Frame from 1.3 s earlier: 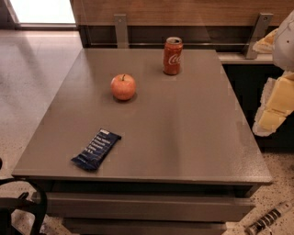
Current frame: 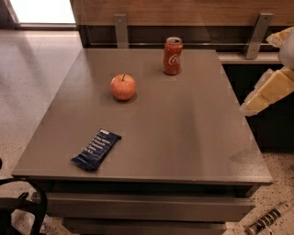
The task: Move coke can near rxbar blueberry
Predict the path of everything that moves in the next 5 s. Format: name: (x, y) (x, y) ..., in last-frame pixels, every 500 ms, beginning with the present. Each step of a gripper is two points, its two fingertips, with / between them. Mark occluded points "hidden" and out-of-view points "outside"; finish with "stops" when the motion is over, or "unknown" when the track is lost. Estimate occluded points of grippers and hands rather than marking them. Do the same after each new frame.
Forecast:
white gripper with yellow fingers: (244, 111)/(268, 39) (230, 87)/(260, 29) (216, 63)/(251, 19) (204, 57)/(236, 23) (192, 59)/(223, 29) (181, 61)/(211, 36) (173, 62)/(202, 40) (167, 61)/(193, 42) (166, 57)/(184, 44) (167, 54)/(177, 45) (164, 55)/(175, 45)

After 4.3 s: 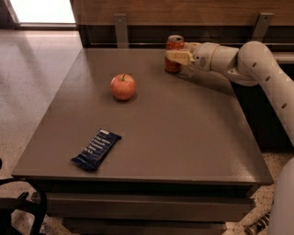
red coke can: (174, 54) (172, 55) (176, 52) (182, 47) (189, 46) (192, 53) (184, 70) (177, 86) (167, 105) (156, 121) (148, 129)
white gripper with yellow fingers: (167, 54)/(178, 45) (165, 55)/(176, 45) (169, 52)/(180, 43) (175, 47)/(187, 38) (182, 47)/(194, 37) (185, 55)/(196, 42) (178, 73)/(190, 58) (171, 91)/(183, 73) (161, 111)/(173, 91) (151, 128)/(162, 106) (144, 137)/(154, 114)

